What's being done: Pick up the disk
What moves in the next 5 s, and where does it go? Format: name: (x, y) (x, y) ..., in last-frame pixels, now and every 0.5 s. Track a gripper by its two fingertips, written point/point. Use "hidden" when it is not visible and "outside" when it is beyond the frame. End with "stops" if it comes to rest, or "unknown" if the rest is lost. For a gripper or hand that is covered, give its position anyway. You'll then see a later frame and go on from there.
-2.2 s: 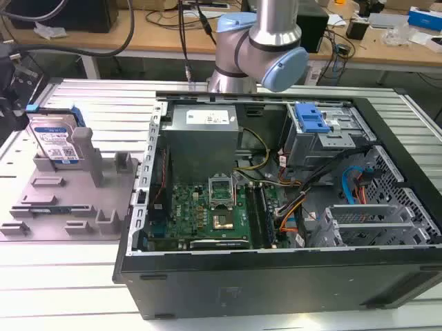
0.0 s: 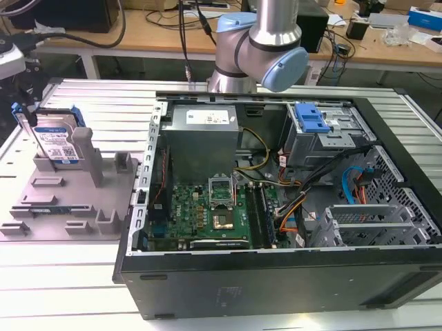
black robot gripper: (35, 125)/(0, 128) (35, 124)/(0, 131) (36, 123)/(0, 133) (36, 123)/(0, 135) (36, 122)/(0, 138) (35, 121)/(0, 139) (34, 121)/(3, 140) (32, 121)/(6, 141) (31, 121)/(9, 141) stops

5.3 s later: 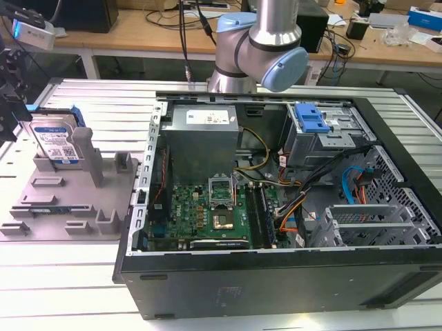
black robot gripper: (28, 120)/(12, 141) (30, 115)/(16, 135) (33, 110)/(20, 128) (42, 96)/(28, 112) (39, 95)/(25, 110) (31, 95)/(19, 110) (31, 96)/(20, 111) (31, 97)/(20, 112) (33, 99)/(22, 114) (35, 101)/(24, 116) (36, 103)/(25, 118)

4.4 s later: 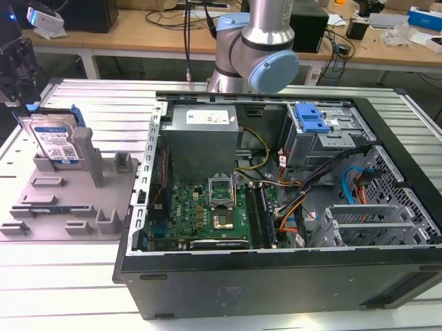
black robot gripper: (35, 101)/(23, 116) (36, 102)/(25, 118) (37, 104)/(26, 120) (37, 105)/(26, 121) (38, 107)/(27, 123) (40, 110)/(28, 125) (40, 112)/(29, 127) (40, 114)/(31, 128) (38, 119)/(33, 128) stops

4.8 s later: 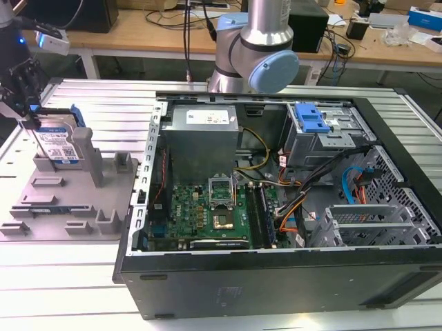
hard disk in blue caddy: (55, 137) (55, 137) (55, 137) (54, 134) (52, 130) (47, 119) (41, 108) (35, 95) (25, 77) (18, 61) (14, 53)
black robot gripper: (37, 121)/(33, 128) (37, 121)/(33, 128) (37, 121)/(33, 128) (36, 119)/(32, 126) (32, 113)/(28, 120) (24, 100)/(20, 107) (16, 86)/(12, 93) (7, 70)/(3, 79) (0, 48)/(0, 56) (0, 29)/(0, 38) (0, 19)/(0, 28)

